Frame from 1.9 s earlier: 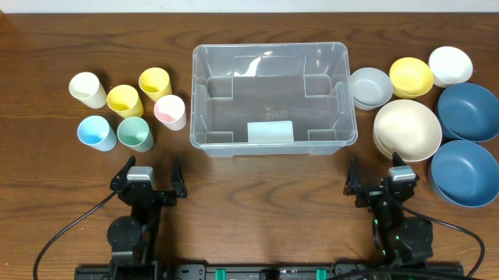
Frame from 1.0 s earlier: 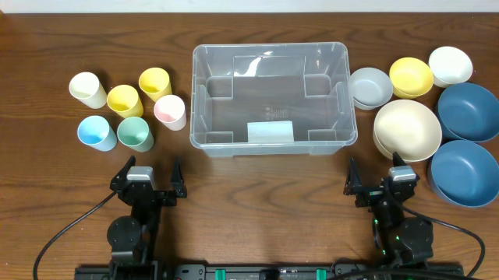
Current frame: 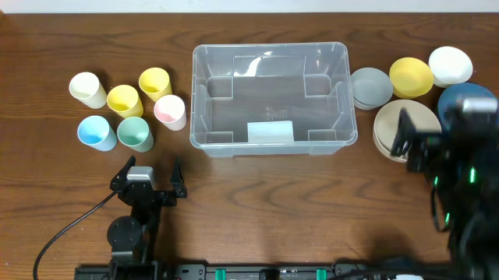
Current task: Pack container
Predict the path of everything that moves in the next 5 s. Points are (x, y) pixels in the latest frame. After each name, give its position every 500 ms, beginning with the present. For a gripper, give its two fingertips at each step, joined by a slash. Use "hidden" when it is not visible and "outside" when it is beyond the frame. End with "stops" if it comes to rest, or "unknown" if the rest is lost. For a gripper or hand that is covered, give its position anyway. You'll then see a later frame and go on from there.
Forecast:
large cream bowl: (407, 131) (407, 131) (407, 131) (407, 131) (407, 131) (407, 131) (400, 132) (385, 129) (357, 96) (329, 63) (290, 71)
robot's right gripper: (402, 107)/(461, 109) (400, 111)/(451, 121) (462, 144)/(494, 183) (419, 145)/(446, 169) (403, 142)/(422, 161) (405, 148)/(421, 168) (410, 158)/(412, 160) (410, 158)/(410, 158) (444, 137)/(444, 137) (381, 68)/(381, 68) (315, 78)/(315, 78)

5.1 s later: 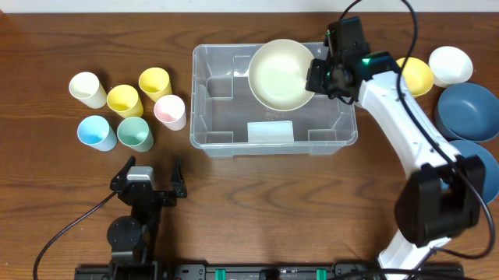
large cream bowl: (282, 75) (296, 75) (292, 102) (291, 102) (291, 102) (294, 98) (301, 91) stops
robot's right gripper: (315, 81)/(315, 81) (329, 81)/(329, 81) (328, 80)/(333, 82) (303, 90)/(309, 90) (263, 121)/(266, 120) (266, 131)/(269, 130) (277, 119)/(279, 119) (274, 114)/(277, 113) (262, 91)/(280, 86) (394, 95)/(418, 104) (459, 155)/(477, 176)

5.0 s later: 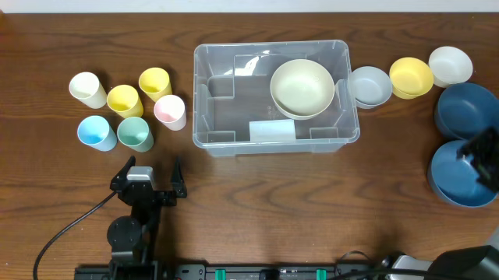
large blue bowl: (464, 173) (464, 173) (464, 173) (440, 176) (435, 170) (429, 146) (421, 92) (357, 84) (305, 79) (304, 82) (303, 86)
robot's right gripper: (459, 155)/(477, 176) (452, 190)/(462, 210) (463, 194)/(470, 212) (456, 207)/(456, 207) (457, 205)/(457, 205) (461, 180)/(461, 180) (444, 115)/(444, 115) (349, 89)/(349, 89) (340, 86)/(340, 86) stops

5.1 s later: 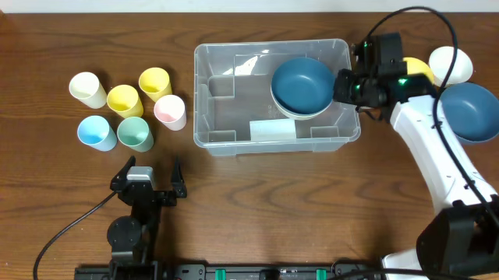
large blue bowl: (468, 113) (468, 113) (468, 113) (468, 113) (465, 114) (458, 109) (433, 68) (345, 45) (309, 55) (309, 65) (309, 69)
robot's right gripper: (337, 87)/(341, 88) (439, 86)/(452, 98) (483, 145)/(489, 162) (477, 139)/(483, 156) (468, 137)/(471, 146) (464, 145)/(464, 145) (483, 80)/(483, 80) (355, 57)/(355, 57) (336, 66)/(336, 66) (340, 81)/(340, 81) (338, 81)/(340, 82)

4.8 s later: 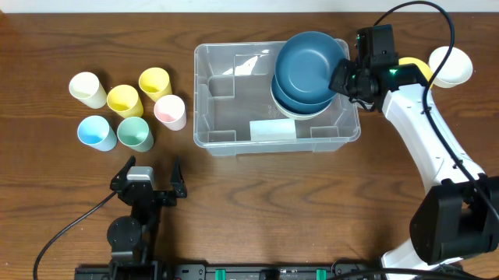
large blue bowl: (310, 68) (307, 73) (304, 81) stops
robot's right gripper: (339, 81)/(340, 81) (336, 81)/(338, 82) (331, 81)/(336, 83) (331, 87)/(334, 88) (330, 93)/(331, 93) (327, 81)/(332, 83) (409, 49)/(421, 58) (391, 83)/(399, 90) (387, 90)/(395, 97) (384, 104)/(388, 106) (388, 106)/(388, 106)

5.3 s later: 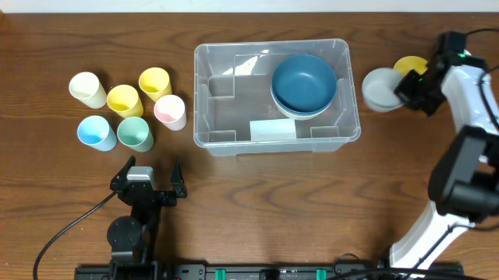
small grey bowl: (384, 89) (393, 44) (253, 44) (225, 72) (229, 74) (233, 76) (235, 80) (236, 83) (238, 85) stops
robot's right gripper: (404, 101)/(404, 101) (409, 58)/(409, 58) (273, 45)/(275, 46) (247, 73)/(248, 73) (251, 77)/(252, 77) (256, 79)/(256, 79) (257, 80)/(257, 80) (258, 82)/(259, 82) (257, 82)/(261, 82) (254, 80)/(259, 80) (307, 35)/(320, 37)

